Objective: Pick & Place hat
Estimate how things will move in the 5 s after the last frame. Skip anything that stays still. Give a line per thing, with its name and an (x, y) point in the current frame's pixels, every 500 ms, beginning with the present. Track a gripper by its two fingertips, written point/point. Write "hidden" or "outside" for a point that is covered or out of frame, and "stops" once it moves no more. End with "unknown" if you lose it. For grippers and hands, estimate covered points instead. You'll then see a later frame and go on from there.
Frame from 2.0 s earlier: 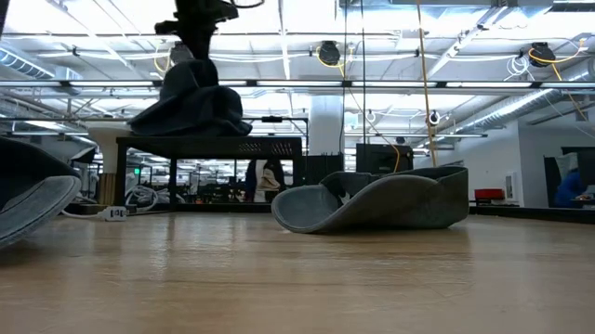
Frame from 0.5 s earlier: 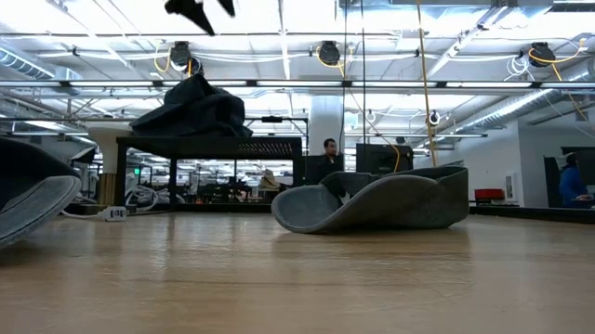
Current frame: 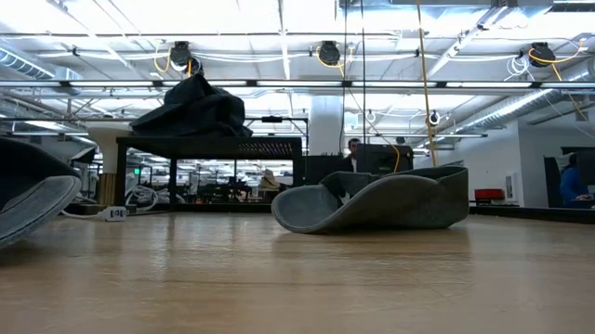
gray baseball cap: (24, 190) (24, 190) (24, 190) (24, 190) (24, 190) (26, 194) (47, 177) (95, 129) (151, 81) (225, 38) (238, 22)
robot's left gripper: outside outside outside (138, 86)/(53, 40) (98, 191)/outside (46, 207)/outside (82, 151)/(79, 150) (134, 53)/(133, 53) (178, 23)/(178, 23) outside outside

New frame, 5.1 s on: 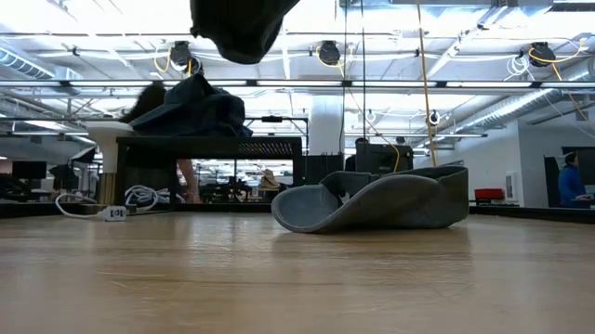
gray baseball cap: (242, 22) (275, 17) (299, 16) hidden hidden hidden hidden hidden hidden hidden hidden

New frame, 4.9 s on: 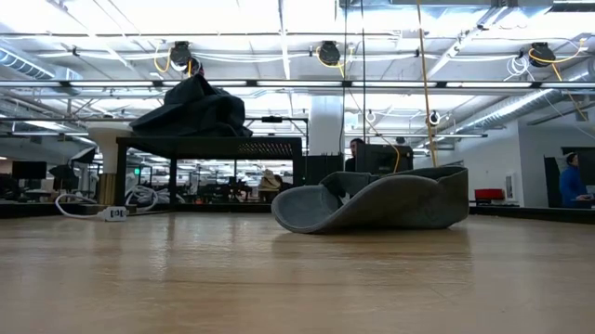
gray baseball cap: hidden hidden hidden (282, 55) (263, 93) (262, 105) (261, 115) (264, 115) (267, 115) (270, 117) (272, 119)
robot's right gripper: outside outside outside (327, 48)/(327, 48) (306, 93)/(306, 93) (300, 114)/(300, 114) (298, 117)/(300, 127) (300, 122)/(306, 144) (298, 123)/(306, 143) (310, 124)/(321, 141) (306, 118)/(317, 136)

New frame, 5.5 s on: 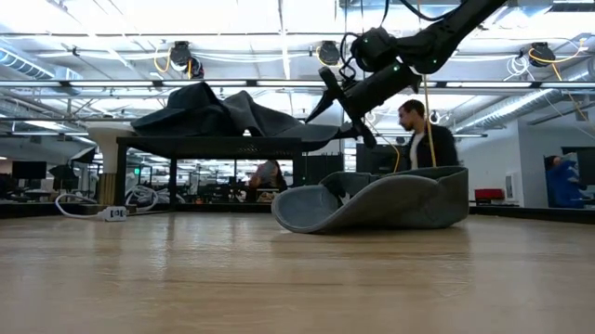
gray baseball cap: (273, 122) (279, 123) (275, 121) (274, 120) (279, 121) (281, 121) (278, 120) (291, 106) (306, 64) (309, 26) (303, 15)
robot's left gripper: outside outside outside outside outside outside outside outside outside (259, 20)/outside (263, 30)/(275, 1)
robot's right gripper: (306, 123)/(318, 140) (313, 127)/(327, 142) (294, 88)/(304, 109) (303, 117)/(324, 143) (321, 117)/(346, 137) (326, 128)/(350, 149) (321, 122)/(335, 140) (330, 102)/(330, 102) (363, 22)/(363, 22) outside outside

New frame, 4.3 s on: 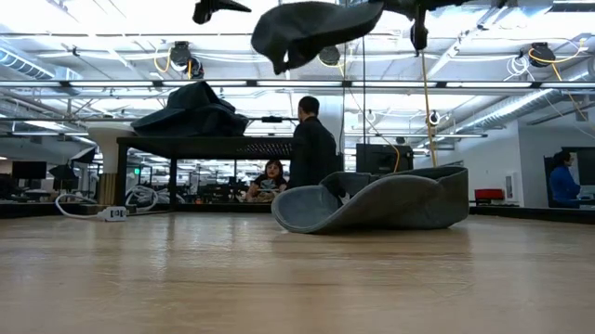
gray baseball cap: (311, 32) (305, 19) (299, 10) (309, 5) (268, 33) (259, 73) (255, 99) (258, 106) stops
robot's left gripper: (251, 10)/outside (264, 26)/outside (263, 28)/(274, 3) outside outside (263, 11)/(263, 10) (250, 67)/(251, 66) (250, 89)/(251, 88) (238, 107)/(243, 102) (219, 89)/(235, 74) (205, 41)/(220, 19)
robot's right gripper: (367, 3)/(367, 4) outside outside outside (387, 20)/(387, 40) outside/(390, 22) outside/(387, 21) outside/(386, 17) outside/(385, 16) outside/(385, 19) outside/(376, 22)

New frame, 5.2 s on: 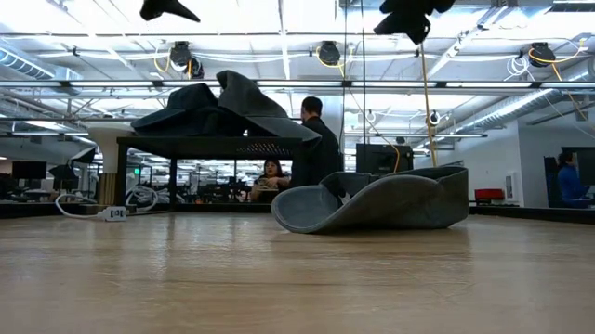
gray visor: (374, 201) (374, 201) (374, 201) (374, 201) (345, 139) (340, 24) hidden hidden hidden hidden hidden
robot's left gripper: (202, 23)/outside (201, 11)/outside (201, 12)/outside (200, 12)/outside (203, 7)/outside outside outside outside outside outside outside
robot's right gripper: (375, 14)/(371, 33) (377, 46)/(360, 54) (419, 151)/(388, 143) (406, 209)/(386, 198) (374, 134)/(373, 133) outside outside outside outside outside outside

